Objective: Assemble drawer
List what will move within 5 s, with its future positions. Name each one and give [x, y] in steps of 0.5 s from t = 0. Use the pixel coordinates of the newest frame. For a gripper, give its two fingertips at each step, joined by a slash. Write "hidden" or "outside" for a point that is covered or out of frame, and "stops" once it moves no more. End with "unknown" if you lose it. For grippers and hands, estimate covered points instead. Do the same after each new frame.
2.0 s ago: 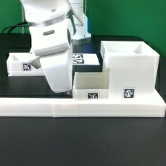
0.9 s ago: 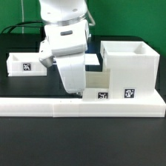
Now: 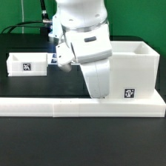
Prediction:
gripper: [97, 97]/[91, 80] [82, 97]/[76, 81] [53, 76]/[51, 64] [49, 72]/[51, 61] [34, 63]/[46, 55] [27, 58]/[46, 52] [27, 59]/[50, 55] [31, 63]/[54, 61] [35, 67]/[57, 64] [38, 66]/[51, 65] [43, 65]/[45, 65]

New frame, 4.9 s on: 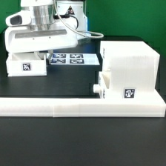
white drawer with knob: [27, 64] [27, 64] [38, 59] [44, 62] [53, 64] [59, 65] [66, 66] [76, 70] [80, 70] [82, 70] [85, 72]
gripper: [43, 65]/[45, 65] [44, 65]/[45, 64] [55, 56]/[57, 56] [55, 57]/[57, 57] [58, 59]/[59, 58] [56, 61]/[56, 61] [56, 62]/[56, 61] [70, 67]/[70, 66] [71, 67]/[71, 66] [72, 67]/[72, 66] [75, 68]/[75, 67]

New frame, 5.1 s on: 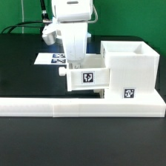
white drawer with knob: [87, 72] [89, 73] [89, 73] [89, 73] [90, 73] [91, 73] [93, 72] [94, 72] stops
gripper: [75, 69]/[75, 68] [78, 71]/[78, 70] [80, 71]/[80, 70] [80, 71]/[80, 70] [83, 70]/[83, 69] [81, 69]/[81, 69] [82, 69]/[82, 68] [82, 69]/[82, 69] [83, 70]/[82, 67] [84, 61]/[80, 52] [72, 50]/[69, 42]

